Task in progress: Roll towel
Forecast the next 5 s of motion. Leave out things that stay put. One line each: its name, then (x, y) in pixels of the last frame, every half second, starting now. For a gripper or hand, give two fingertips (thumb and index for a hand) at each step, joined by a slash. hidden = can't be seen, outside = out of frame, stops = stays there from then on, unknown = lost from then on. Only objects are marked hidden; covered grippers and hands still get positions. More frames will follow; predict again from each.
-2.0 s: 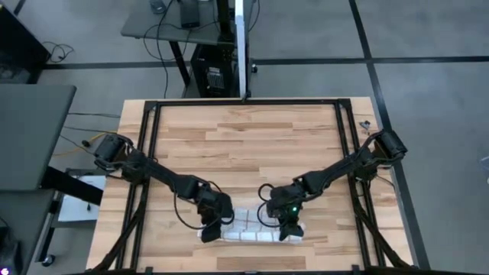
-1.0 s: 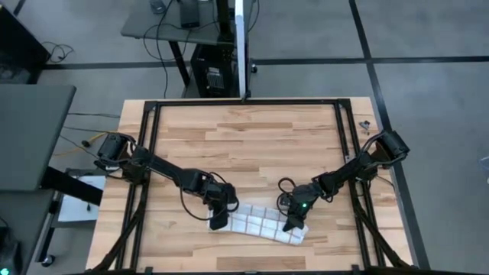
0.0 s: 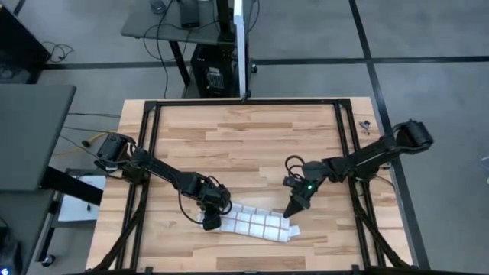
white checkered towel: (247, 222) (247, 222) (244, 222) (239, 221) (237, 220) (236, 220) (236, 211) (237, 190) (239, 176) stops
robot's left gripper: (217, 212)/(217, 216) (218, 213)/(218, 217) (216, 211)/(217, 214) (210, 206)/(210, 211) (205, 205)/(206, 210) (208, 224)/(208, 228) (214, 212)/(215, 217) (215, 188)/(215, 192) (215, 169)/(216, 173) (200, 174)/(201, 178) (194, 178)/(195, 182)
robot's right gripper: (284, 217)/(284, 216) (269, 231)/(268, 229) (270, 238)/(270, 238) (277, 241)/(277, 241) (278, 239)/(278, 239) (263, 224)/(263, 224) (274, 212)/(274, 212) (270, 188)/(270, 188) (268, 173)/(268, 173) (267, 175)/(267, 175) (271, 173)/(271, 173)

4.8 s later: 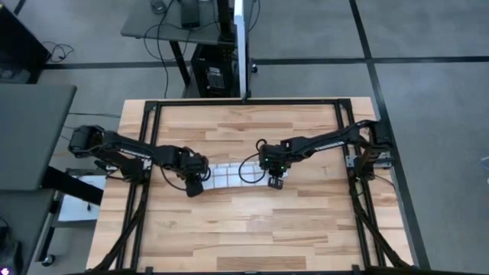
robot's left gripper: (194, 178)/(196, 182) (202, 172)/(203, 176) (199, 155)/(199, 156) (194, 154)/(195, 154) (195, 157)/(195, 157) (198, 154)/(198, 154) (200, 150)/(200, 150) (195, 160)/(195, 160) stops
robot's right gripper: (270, 174)/(270, 174) (269, 171)/(269, 171) (276, 151)/(276, 151) (293, 158)/(293, 158) (298, 158)/(298, 158) (304, 154)/(304, 154) stops

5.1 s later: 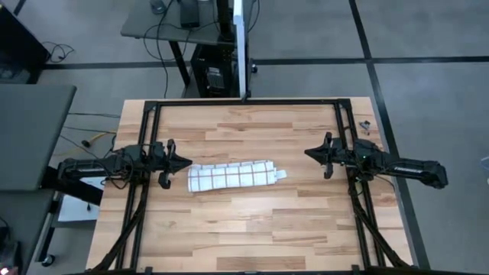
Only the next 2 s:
human hand: (0, 273)/(5, 270) (0, 267)/(2, 253) stops

